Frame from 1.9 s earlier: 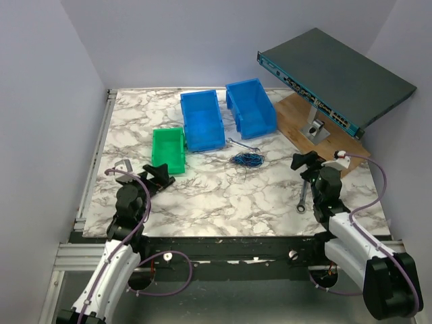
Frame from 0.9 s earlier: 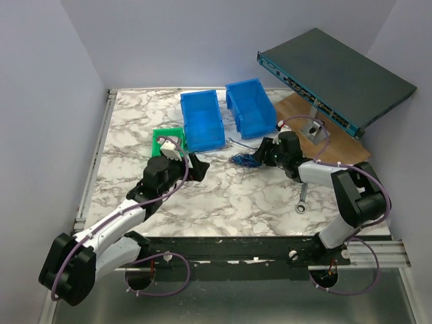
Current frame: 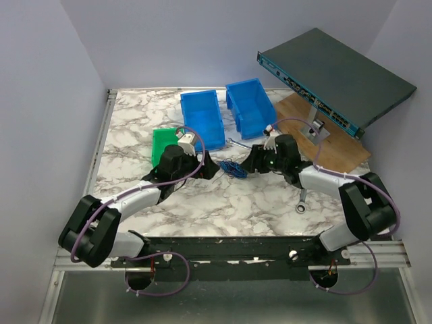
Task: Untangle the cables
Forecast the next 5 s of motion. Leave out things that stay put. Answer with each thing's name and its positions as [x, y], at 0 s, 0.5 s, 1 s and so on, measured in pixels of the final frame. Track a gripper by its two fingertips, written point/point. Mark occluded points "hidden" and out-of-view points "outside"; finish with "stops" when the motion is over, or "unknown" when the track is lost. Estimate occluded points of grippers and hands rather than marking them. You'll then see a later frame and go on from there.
tangled blue and black cables: [234, 169] [232, 171] [232, 171] [231, 171] [230, 171] [229, 172] [229, 173] [231, 170] [240, 161] [239, 161] [222, 166]
robot's left gripper: [202, 163]/[219, 167] [205, 165]/[221, 168] [209, 168]/[224, 170] [208, 165]/[224, 168] [207, 165]/[223, 168] [208, 167]/[225, 170] [213, 169]/[227, 171] [220, 170]/[220, 170] [199, 163]/[199, 163] [189, 160]/[189, 160] [198, 159]/[205, 160]
robot's right gripper: [240, 166]/[249, 165] [234, 175]/[240, 174] [234, 176]/[242, 176] [232, 170]/[243, 170] [232, 175]/[233, 175] [233, 176]/[233, 176] [233, 175]/[233, 175] [236, 174]/[236, 174] [258, 162]/[258, 162] [254, 163]/[258, 163] [237, 173]/[249, 170]

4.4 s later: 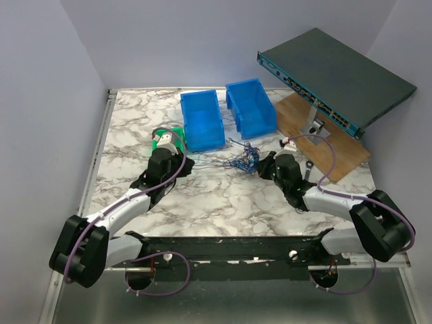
tangled blue and black cables: [242, 160] [225, 165] [218, 168] [218, 168] [218, 174] [219, 174] [218, 171] [220, 168] [226, 172] [229, 174] [231, 168]
robot's left gripper: [192, 160]/[192, 160] [199, 160]/[200, 160] [192, 158]/[207, 159] [185, 155]/[201, 157] [204, 156]/[219, 160] [212, 165]/[221, 167] [212, 168]/[212, 168] [189, 160]/[189, 160] [205, 159]/[205, 159] [217, 162]/[217, 162] [211, 162]/[211, 162]
robot's right gripper: [258, 163]/[258, 163] [240, 171]/[251, 169] [227, 169]/[237, 166] [227, 172]/[227, 172] [229, 180]/[229, 180] [230, 182]/[230, 182] [240, 172]/[240, 172] [276, 163]/[276, 163] [263, 164]/[278, 166] [234, 172]/[244, 167] [248, 166]/[248, 166]

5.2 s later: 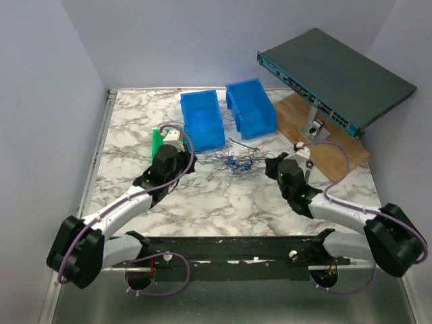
tangled blue and black cables: [233, 163] [257, 175] [248, 171] [250, 171] [249, 172] [248, 173] [242, 176] [242, 175] [250, 175] stops
robot's left gripper: [194, 157]/[194, 157] [165, 162]/[165, 162] [191, 160]/[207, 162] [236, 160]/[246, 167] [242, 171]/[251, 178] [247, 174]/[247, 174] [236, 176]/[236, 176] [200, 175]/[200, 175] [192, 177]/[192, 177] [213, 172]/[226, 175] [230, 162]/[243, 170]
robot's right gripper: [270, 159]/[270, 159] [304, 173]/[304, 174] [276, 163]/[276, 163] [272, 162]/[272, 162] [272, 162]/[272, 162] [273, 162]/[273, 162] [278, 165]/[278, 165] [289, 167]/[289, 167] [292, 168]/[294, 170] [264, 165]/[279, 167] [261, 167]/[276, 169]

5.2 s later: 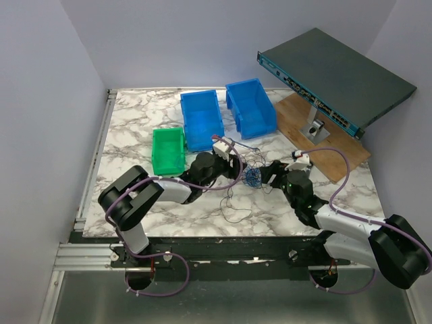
tangled blue and black cables: [248, 179] [248, 179] [248, 179] [248, 179] [240, 182] [233, 187] [234, 187] [234, 187] [233, 177] [228, 174] [230, 181]
robot's left gripper: [236, 157]/[247, 164] [242, 153]/[245, 155] [246, 145]/[249, 147] [231, 150]/[246, 160] [205, 149]/[225, 156] [204, 160]/[223, 168] [218, 161]/[234, 170] [221, 174]/[234, 182] [223, 177]/[223, 177] [210, 164]/[210, 164] [221, 171]/[222, 171]
robot's right gripper: [261, 167]/[276, 169] [261, 167]/[276, 169] [261, 167]/[276, 169] [259, 166]/[274, 167] [242, 173]/[253, 173] [247, 166]/[258, 166] [248, 170]/[259, 170] [246, 171]/[249, 171] [264, 166]/[265, 166] [262, 164]/[277, 167] [235, 181]/[244, 175]

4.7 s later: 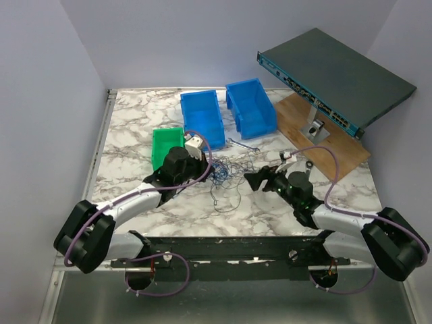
tangled blue and black cables: [225, 176] [234, 184] [239, 181] [247, 178] [270, 172] [260, 172] [236, 179] [234, 178] [234, 170] [230, 170] [228, 169]
robot's left gripper: [214, 167]/[214, 167] [228, 175]/[228, 175] [227, 172]/[229, 174] [217, 169]/[217, 169] [191, 162]/[191, 162] [188, 160]/[199, 161] [210, 165]/[225, 174] [229, 169]/[229, 169] [199, 159]/[199, 159] [189, 160]/[189, 160] [201, 162]/[201, 162]
robot's right gripper: [245, 174]/[259, 170] [232, 182]/[239, 176] [238, 172]/[238, 172] [255, 166]/[255, 166] [284, 165]/[285, 165] [265, 164]/[266, 164] [240, 169]/[240, 169] [234, 173]/[234, 173] [281, 165]/[281, 165] [272, 165]/[284, 169] [238, 165]/[253, 162]

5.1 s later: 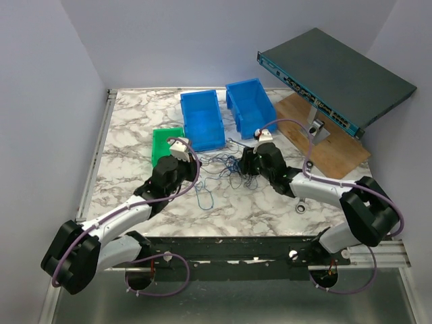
tangled blue and black cables: [227, 169] [236, 166] [229, 177] [224, 183] [220, 184] [223, 181] [244, 169] [258, 175] [246, 184] stops
robot's left gripper: [201, 162]/[201, 162] [176, 156]/[176, 156] [152, 165]/[152, 165] [178, 157]/[178, 157] [183, 157]/[183, 157] [183, 156]/[183, 156] [168, 161]/[168, 161] [166, 163]/[166, 162] [180, 160]/[180, 160] stops
robot's right gripper: [240, 162]/[249, 161] [281, 156]/[282, 156] [319, 170]/[319, 170] [259, 162]/[276, 162] [217, 180]/[227, 172] [216, 180]/[218, 179] [274, 155]/[274, 155] [317, 161]/[317, 161] [251, 164]/[268, 161] [218, 169]/[231, 160] [222, 177]/[231, 170]

